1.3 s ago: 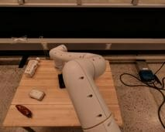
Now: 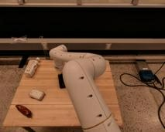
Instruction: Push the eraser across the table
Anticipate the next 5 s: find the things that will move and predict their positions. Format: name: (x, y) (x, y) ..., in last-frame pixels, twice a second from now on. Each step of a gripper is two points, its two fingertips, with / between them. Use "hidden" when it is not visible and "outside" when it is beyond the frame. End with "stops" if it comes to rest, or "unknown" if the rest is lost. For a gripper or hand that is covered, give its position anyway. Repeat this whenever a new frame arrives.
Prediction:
robot's right gripper: (59, 74)/(59, 74) (59, 74)/(59, 74) (59, 74)/(59, 74) (58, 77)/(61, 71) (57, 79)/(61, 69) (58, 76)/(60, 72) (57, 76)/(60, 68) (56, 77)/(60, 66) (57, 76)/(60, 67) (59, 70)/(60, 69) (62, 70)/(62, 69)

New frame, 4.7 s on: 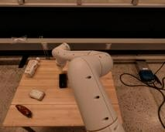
black rectangular eraser: (63, 81) (63, 81) (63, 82) (63, 84) (62, 87) (61, 91) (59, 95) (57, 98) (56, 102) (55, 103) (55, 103)
robot's right gripper: (60, 70)/(61, 69) (63, 70)/(63, 70) (63, 73)/(63, 73) (62, 76)/(62, 75) (62, 78)/(62, 77) (62, 83)/(62, 82) (62, 86)/(63, 86) (61, 90)/(61, 89) (59, 93)/(59, 92) (56, 94)/(56, 93) (55, 88)/(55, 88)

